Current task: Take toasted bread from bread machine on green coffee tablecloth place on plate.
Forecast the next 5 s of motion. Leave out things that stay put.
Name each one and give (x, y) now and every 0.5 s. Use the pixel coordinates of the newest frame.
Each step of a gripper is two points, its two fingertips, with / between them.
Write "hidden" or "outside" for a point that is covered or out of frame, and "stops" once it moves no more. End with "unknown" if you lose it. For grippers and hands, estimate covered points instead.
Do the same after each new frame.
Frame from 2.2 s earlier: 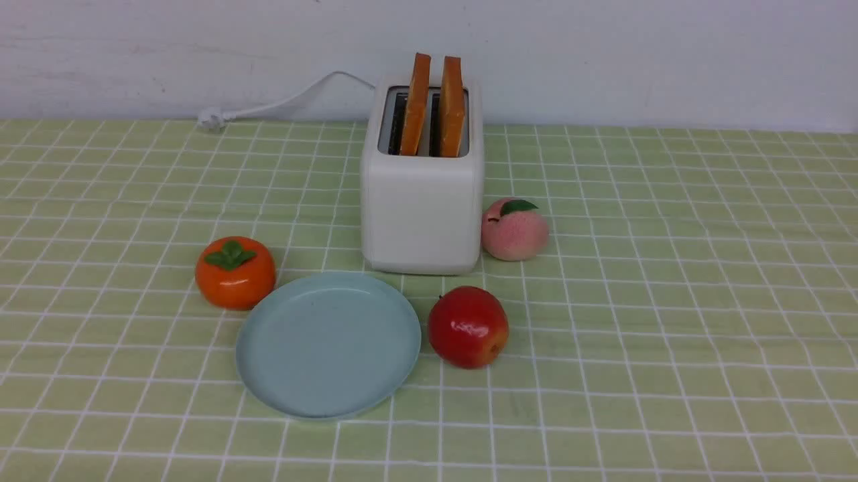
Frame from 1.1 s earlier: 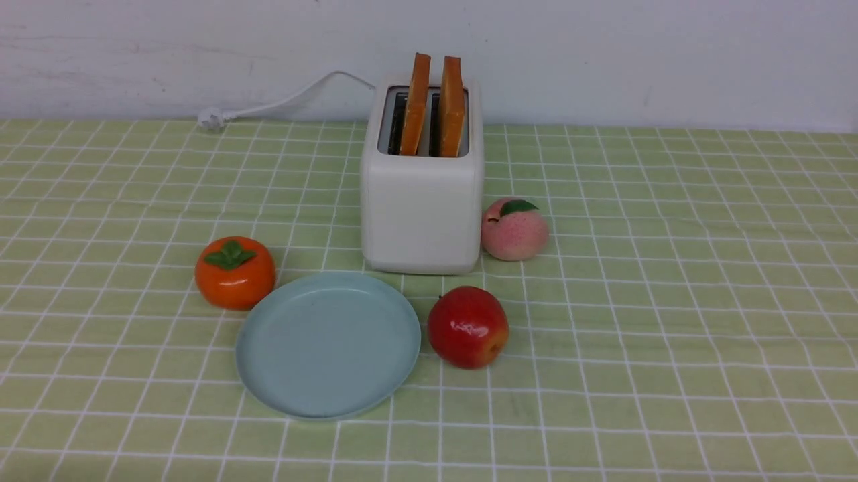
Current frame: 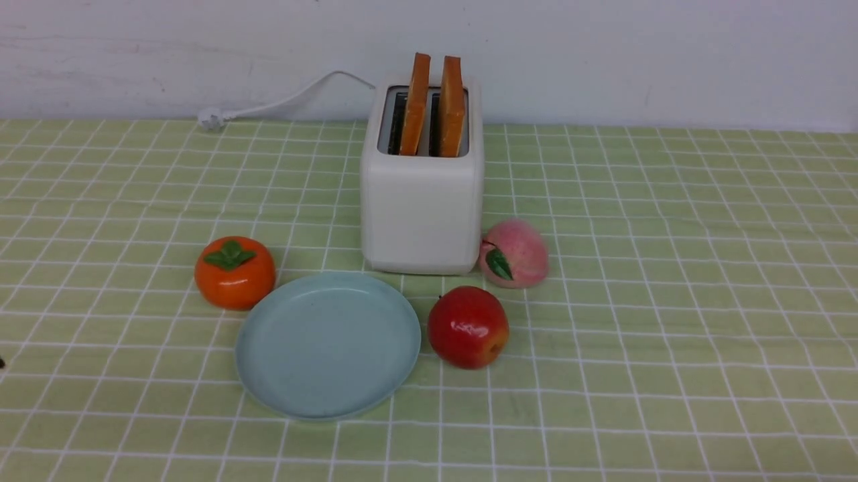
toasted bread slice: (414, 118) (414, 118) (414, 118) (414, 118) (414, 118) (413, 117) (410, 115) (408, 114) (406, 94) (403, 74) (389, 163)
robot's left gripper: outside (135, 234)/(136, 234) (353, 138)/(354, 138) (370, 138)/(413, 148) (400, 111)/(443, 119) (393, 108)/(434, 113) (406, 114)/(420, 114) (406, 113)/(418, 113) (405, 92)/(417, 92) outside (393, 1)/(409, 1)

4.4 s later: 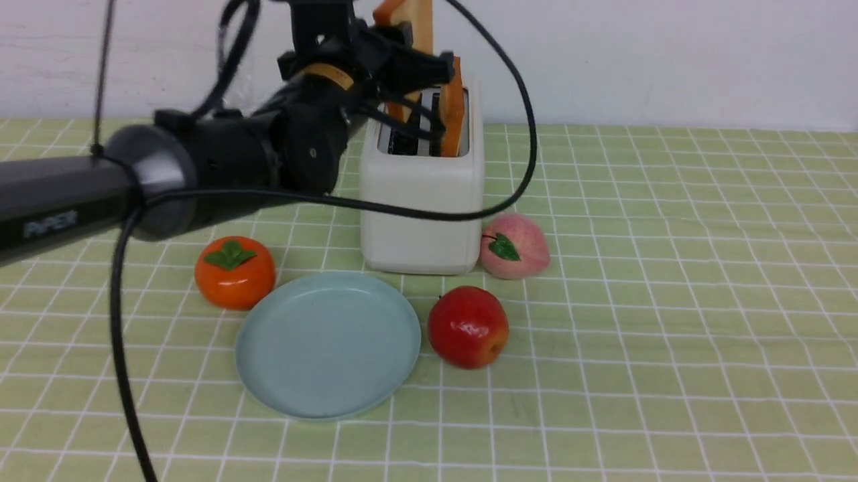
toasted bread slice: (406, 56) (392, 146) (376, 228) (353, 281) (338, 325) (353, 326) (347, 325) (332, 342) (326, 349) stops
robot's left gripper: (398, 29)/(411, 29) outside (343, 228)/(358, 229) (297, 280)/(311, 280) (315, 292)/(327, 291) (335, 296)/(346, 293) (306, 278)/(363, 265) (285, 204)/(324, 202) (170, 236)/(170, 236) (33, 379)/(33, 379) (14, 355)/(14, 355)
robot's right gripper: outside outside outside outside outside outside outside outside (756, 367)/(758, 367) (534, 209)/(536, 208) (448, 111)/(486, 104)

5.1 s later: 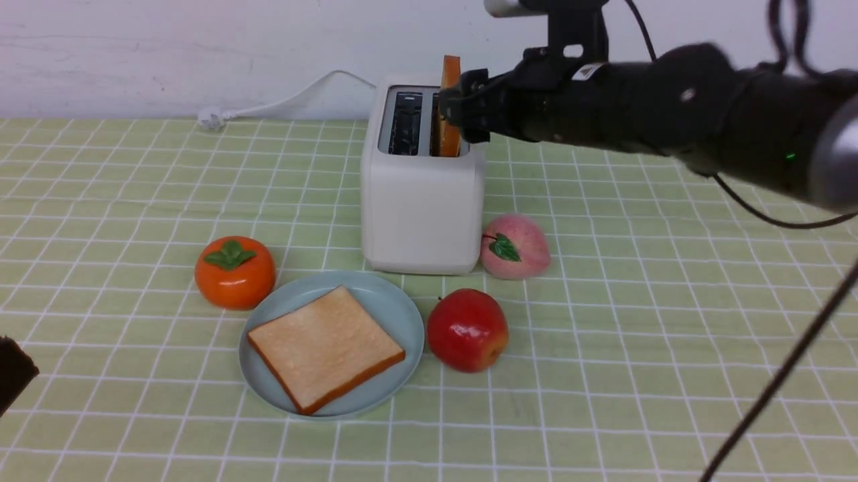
toasted bread slice: (450, 119) (450, 119) (449, 117) (440, 91) (408, 126) (354, 258) (349, 291) (351, 309) (354, 327) stops
robot's left gripper: (14, 354)/(14, 354) (15, 356)/(15, 356) (26, 368)/(26, 368) (33, 379)/(33, 379) (39, 387)/(39, 387) outside outside outside outside outside outside
robot's right gripper: (444, 100)/(498, 94) (424, 109)/(468, 105) (443, 104)/(458, 103) (446, 26)/(459, 26) (429, 90)/(442, 88) (378, 217)/(391, 217) (332, 254)/(344, 255) (315, 267)/(344, 273) (387, 208)/(421, 201) (789, 319)/(792, 319) outside

